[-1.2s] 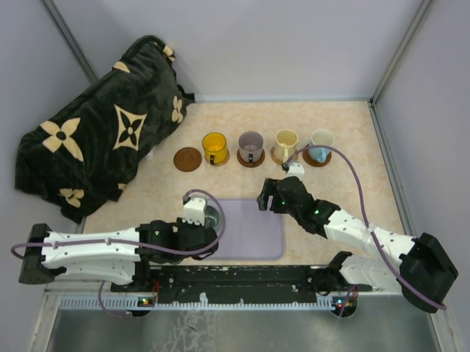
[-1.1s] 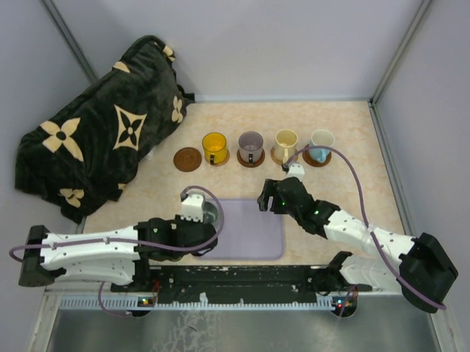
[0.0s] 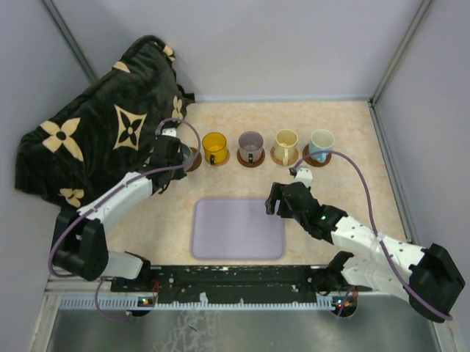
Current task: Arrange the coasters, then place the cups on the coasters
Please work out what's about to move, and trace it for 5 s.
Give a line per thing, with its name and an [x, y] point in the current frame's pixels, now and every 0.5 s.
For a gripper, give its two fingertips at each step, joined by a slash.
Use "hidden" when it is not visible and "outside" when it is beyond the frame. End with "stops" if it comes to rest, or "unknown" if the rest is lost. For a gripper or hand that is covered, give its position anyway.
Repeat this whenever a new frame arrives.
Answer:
robot's left gripper: [178, 170]/[181, 170] [186, 166]/[189, 165] [183, 163]/[186, 162] [183, 164]/[186, 164] [183, 164]/[186, 163] [182, 164]/[185, 164] [182, 164]/[185, 164] [180, 162]/[189, 161] [179, 162]/[188, 161] [176, 161]/[189, 159] [164, 159]/[184, 155]

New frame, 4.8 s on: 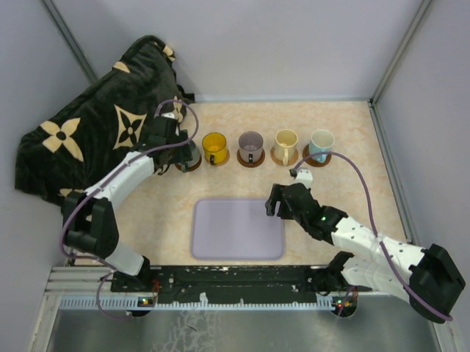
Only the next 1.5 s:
robot's left gripper: [170, 158]/[188, 155] [148, 161]/[172, 155] [121, 182]/[146, 171] [108, 191]/[132, 177]
robot's right gripper: [267, 203]/[286, 205] [301, 184]/[323, 192] [337, 186]/[360, 203] [344, 189]/[367, 208]

